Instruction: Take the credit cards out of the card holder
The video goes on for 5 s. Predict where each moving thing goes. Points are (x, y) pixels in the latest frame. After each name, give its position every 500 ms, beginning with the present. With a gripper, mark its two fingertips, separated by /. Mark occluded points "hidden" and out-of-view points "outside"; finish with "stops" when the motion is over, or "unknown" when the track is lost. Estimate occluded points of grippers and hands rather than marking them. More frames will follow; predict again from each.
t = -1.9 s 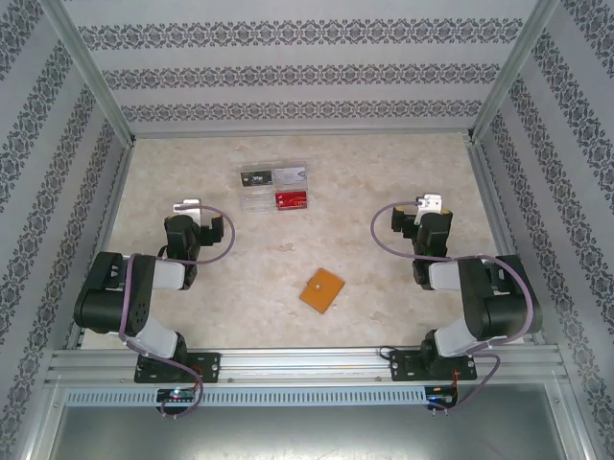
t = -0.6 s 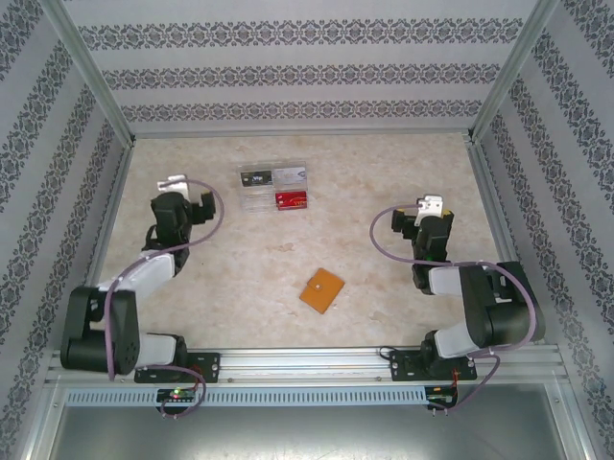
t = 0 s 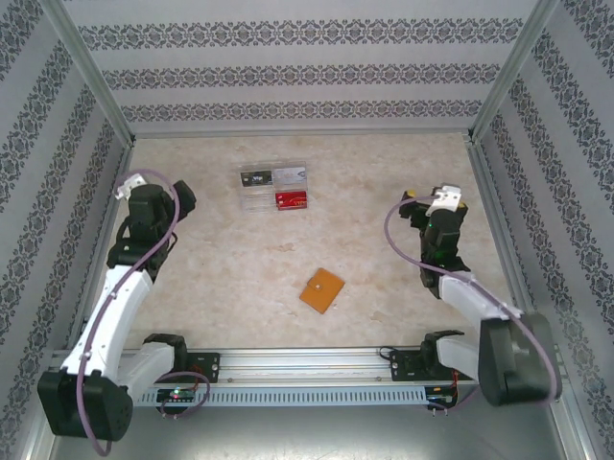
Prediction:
orange card holder: (321, 290) (321, 290) (321, 290) hidden hidden (315, 285) (314, 285) (314, 283) (312, 279) (303, 283) (294, 283)
robot's left gripper: (146, 204)/(176, 182) (202, 225)/(229, 214) (273, 272)/(295, 278) (316, 278)/(330, 286) (318, 279)/(325, 283) (315, 281)/(315, 281) (313, 275)/(313, 275) (313, 276)/(314, 276) (302, 269)/(303, 269) (298, 267)/(298, 267) (297, 263)/(297, 263)
robot's right gripper: (415, 189)/(450, 197) (396, 202)/(423, 213) (358, 246)/(384, 248) (363, 257)/(390, 259) (363, 257)/(390, 260) (354, 264)/(379, 265) (326, 283)/(340, 283) (318, 276)/(322, 277) (318, 273)/(319, 273) (313, 278)/(325, 279) (300, 280)/(317, 281)

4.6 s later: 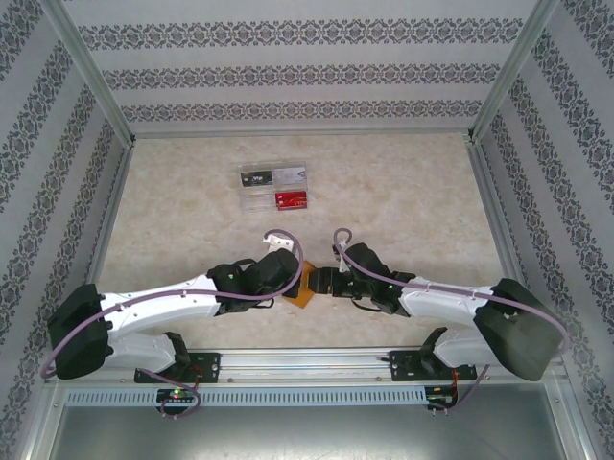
orange card holder: (300, 284) (292, 283) (283, 283) (272, 279) (272, 279) (269, 278) (287, 281) (286, 280) (287, 279) (286, 278) (282, 276)
robot's left gripper: (298, 266)/(299, 266) (295, 263)/(296, 263) (277, 258)/(277, 258) (240, 267)/(240, 267) (239, 268)/(239, 268) (241, 270)/(241, 270) (253, 276)/(253, 276) stops
robot's right gripper: (306, 279)/(320, 281) (300, 280)/(317, 281) (298, 282)/(314, 283) (296, 285)/(306, 286) (292, 283)/(298, 284) (293, 278)/(293, 278) (290, 270)/(290, 270) (307, 276)/(315, 277) (306, 280)/(312, 280) (307, 279)/(307, 279) (299, 272)/(300, 272)

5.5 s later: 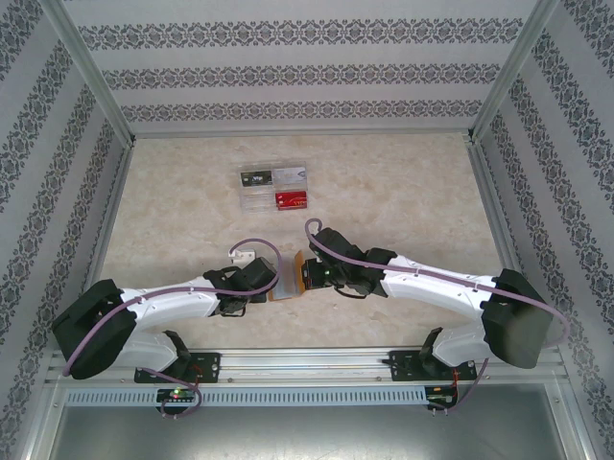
robot's left gripper: (255, 279)/(255, 279) (248, 273)/(262, 271) (261, 272)/(271, 271) (271, 279)/(273, 279) (272, 279)/(273, 279) (272, 279)/(275, 279) (270, 279)/(280, 279) (268, 273)/(278, 272) (265, 278)/(276, 278) (272, 278)/(283, 278) (286, 274)/(297, 275)
robot's right gripper: (301, 272)/(302, 272) (312, 279)/(312, 279) (314, 281)/(315, 281) (313, 277)/(324, 277) (293, 273)/(304, 271) (304, 278)/(311, 277) (309, 284)/(314, 284) stops

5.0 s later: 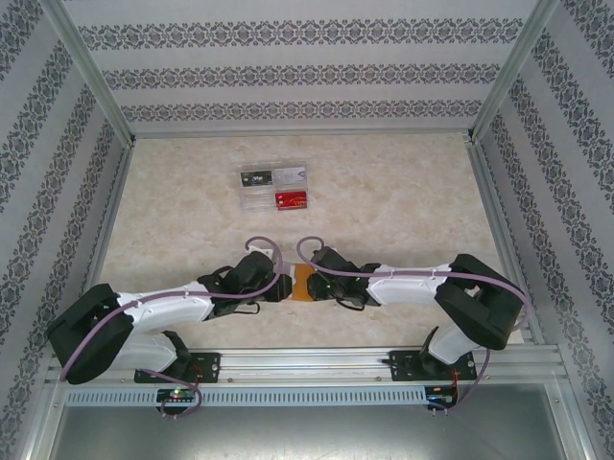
red credit card: (278, 281) hidden (276, 280) (277, 280) (277, 280) (278, 279) (282, 277) (285, 277) (289, 277) (301, 275) (298, 244)
robot's left gripper: (280, 277)/(292, 278) (303, 271)/(313, 272) (278, 262)/(281, 262) (267, 274)/(268, 274) (268, 275)/(269, 275) (269, 275)/(269, 275) (267, 272)/(268, 272) (268, 272)/(268, 272) (268, 272)/(268, 272) (267, 272)/(268, 272) (263, 271)/(268, 270)
robot's right gripper: (308, 285)/(314, 284) (325, 268)/(331, 268) (310, 274)/(317, 274) (288, 277)/(293, 277) (283, 282)/(287, 282) (283, 281)/(283, 281) (290, 280)/(291, 280) (289, 280)/(294, 280) (290, 277)/(291, 277) (307, 279)/(307, 279) (306, 251)/(306, 251)

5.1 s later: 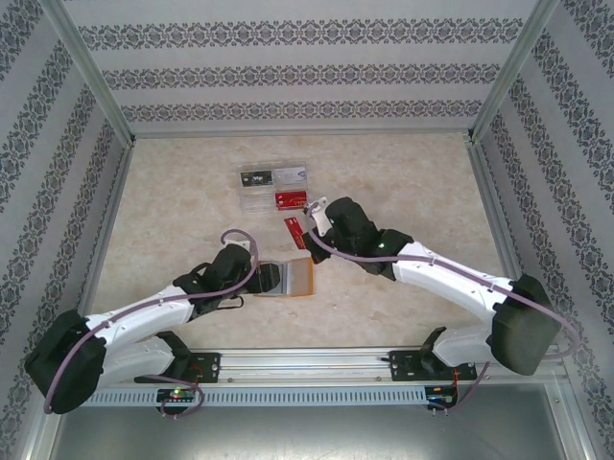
red credit card: (296, 233) hidden hidden hidden hidden hidden hidden hidden (292, 195) stops
robot's left gripper: (255, 268)/(277, 266) (240, 266)/(269, 264) (212, 270)/(242, 264) (209, 273)/(239, 266) (209, 273)/(239, 266) (209, 273)/(239, 267) (209, 274)/(239, 267) (209, 274)/(239, 267) (216, 276)/(246, 271) (239, 278)/(262, 274) (256, 275)/(273, 273)
robot's right gripper: (302, 234)/(302, 233) (292, 207)/(292, 206) (286, 202)/(286, 201) (292, 196)/(292, 196) (290, 197)/(290, 196) (294, 195)/(294, 195) (294, 197)/(294, 191) (294, 189)/(295, 182) (303, 174)/(304, 173) (304, 244)/(304, 244) (303, 276)/(303, 276)

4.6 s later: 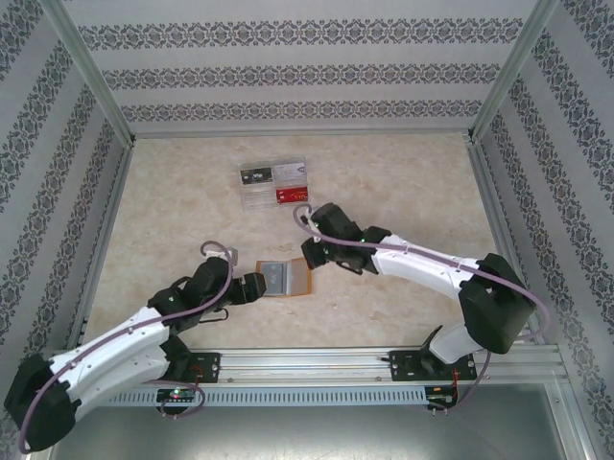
robot's left gripper: (240, 278)/(263, 275) (256, 275)/(273, 273) (261, 275)/(276, 272) (263, 275)/(279, 273) (268, 275)/(283, 273) (280, 276)/(297, 275) (273, 271)/(291, 271) (270, 276)/(288, 275) (273, 278)/(291, 277) (280, 278)/(300, 278) (278, 275)/(308, 275)
robot's right gripper: (303, 248)/(304, 247) (303, 276)/(303, 276) (306, 278)/(307, 278) (308, 280)/(309, 279) (309, 281)/(309, 281) (309, 281)/(309, 281) (310, 278)/(311, 277) (313, 281)/(313, 281) stops

